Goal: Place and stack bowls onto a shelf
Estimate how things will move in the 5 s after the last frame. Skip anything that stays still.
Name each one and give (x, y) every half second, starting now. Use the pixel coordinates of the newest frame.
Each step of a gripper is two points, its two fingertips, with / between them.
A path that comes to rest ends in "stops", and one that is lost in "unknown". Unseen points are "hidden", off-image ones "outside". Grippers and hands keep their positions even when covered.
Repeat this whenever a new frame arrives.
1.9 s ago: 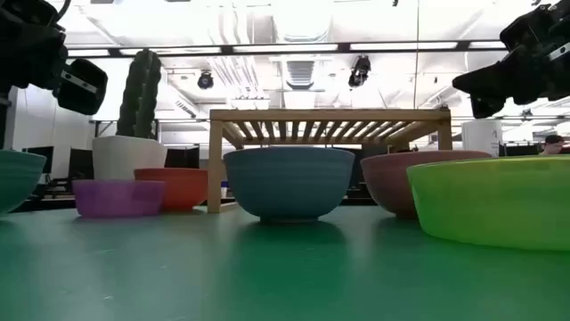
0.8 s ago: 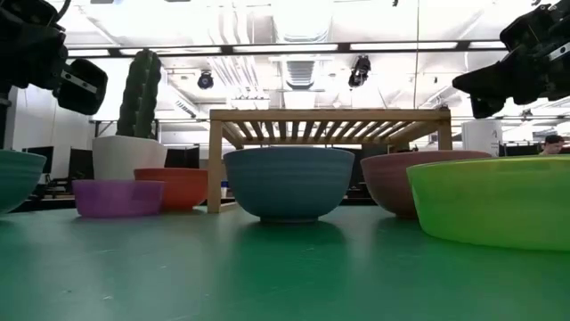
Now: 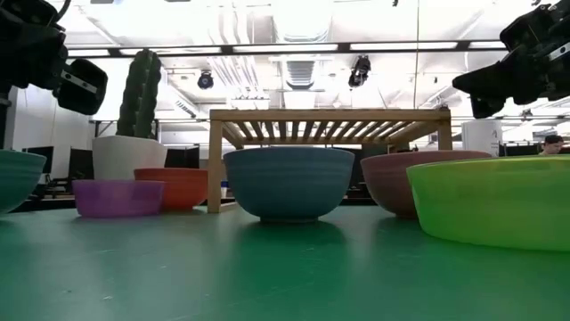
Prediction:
robot's left gripper: (56, 39)/(55, 39) (56, 39)/(55, 39) (60, 6)/(60, 6) outside outside outside outside (152, 54)/(152, 54) (98, 141)/(98, 142) (136, 146)/(128, 149) (114, 190)/(111, 193)
robot's right gripper: (461, 88)/(461, 88) (461, 88)/(461, 88) (462, 86)/(462, 87) (452, 46)/(452, 46) (444, 16)/(444, 16) outside (430, 9)/(430, 9) (430, 10)/(430, 10) stops

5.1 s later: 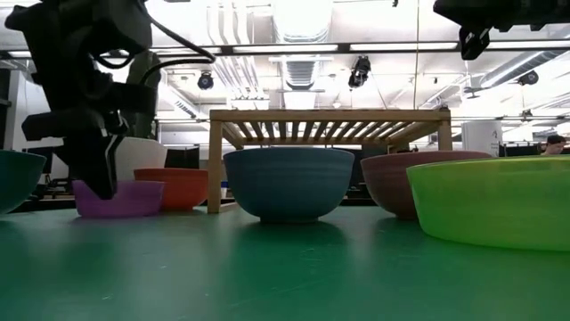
translucent purple bowl: (118, 198) (120, 185) (153, 140) (218, 83) (250, 83) (260, 102) stops
robot's left gripper: (112, 194)/(109, 198) (115, 193)/(115, 193) (145, 102)/(145, 102) (236, 36)/(236, 36) (256, 79)/(256, 79) (272, 102)/(272, 102) (271, 95)/(274, 96) (248, 73)/(250, 72) (195, 76)/(193, 74) (171, 148)/(168, 153) (170, 170)/(169, 177)

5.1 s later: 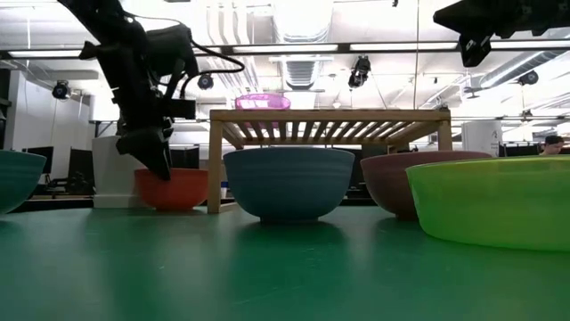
red ribbed bowl: (175, 188) (170, 185) (157, 154) (209, 79) (313, 32) (353, 70) (345, 90) (338, 95) (352, 98) stops
robot's left gripper: (170, 173)/(168, 179) (164, 185)/(164, 185) (142, 150)/(142, 150) (209, 35)/(209, 35) outside (358, 62)/(358, 62) (352, 84)/(352, 84) (347, 88)/(347, 88) (345, 87)/(348, 88) (315, 52)/(318, 51) outside
robot's right gripper: (431, 25)/(431, 25) (431, 25)/(431, 25) (431, 25)/(431, 25) (431, 25)/(431, 25) outside outside outside outside outside outside (437, 22)/(437, 22)

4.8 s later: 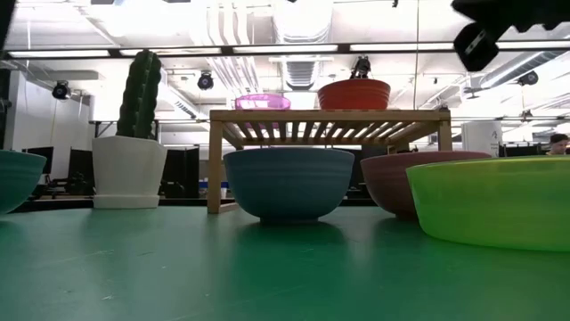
dusty pink bowl: (427, 183) (427, 183) (427, 183) (427, 183) (425, 183) (420, 173) (410, 145) (386, 93) (344, 14) (360, 63) (355, 67)
robot's left gripper: (296, 2)/outside outside outside (218, 7)/(218, 2) (214, 17)/(214, 12) stops
robot's right gripper: (451, 14)/(451, 15) (438, 51)/(438, 51) (408, 54)/(408, 54) (409, 105)/(409, 105) (414, 147)/(410, 147) (407, 127)/(398, 128) (424, 176)/(422, 175) (405, 68)/(405, 68) outside (360, 44)/(360, 44) (357, 48)/(357, 48)

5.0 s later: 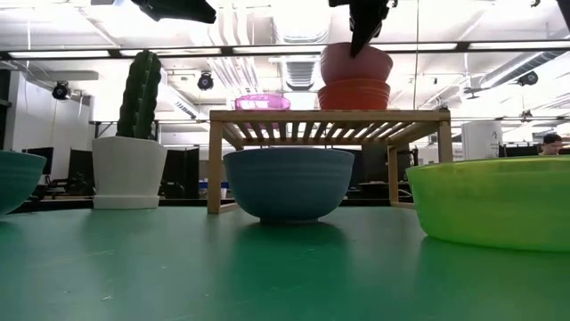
dusty pink bowl: (355, 67) (353, 77) (353, 82) (354, 87) stops
robot's left gripper: (214, 18)/(214, 13) (214, 18)/(214, 14) (214, 18)/(213, 14) (213, 22)/(213, 19) (213, 22)/(213, 18) (218, 37)/(216, 32) (173, 64)/(170, 46) outside outside outside outside
robot's right gripper: (357, 48)/(357, 48) (353, 55)/(353, 56) (339, 33)/(340, 36) (334, 51)/(334, 51) (331, 41)/(331, 41) outside (416, 0)/(416, 1) (434, 5)/(434, 6) (434, 2)/(434, 2) stops

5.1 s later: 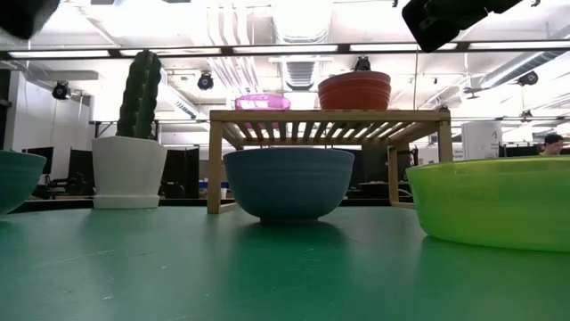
translucent orange bowl: hidden (141, 30) (261, 28) (259, 63) (262, 81) (262, 90) (262, 95) (263, 101) stops
robot's left gripper: outside outside (255, 21)/(255, 21) (253, 66)/(253, 66) (258, 70)/(258, 70) (259, 82)/(259, 82) (259, 83)/(258, 82) (266, 46)/(266, 41) (246, 17)/(243, 8) (241, 21)/(240, 14) (227, 36)/(227, 32)
robot's right gripper: (434, 0)/(433, 1) (436, 5)/(435, 5) (439, 11)/(438, 12) (439, 12)/(439, 12) (439, 13)/(439, 13) (440, 15)/(440, 15) (441, 17)/(441, 18) (442, 19)/(441, 19) (430, 58)/(429, 58) (422, 55)/(422, 55) (455, 81)/(452, 83)

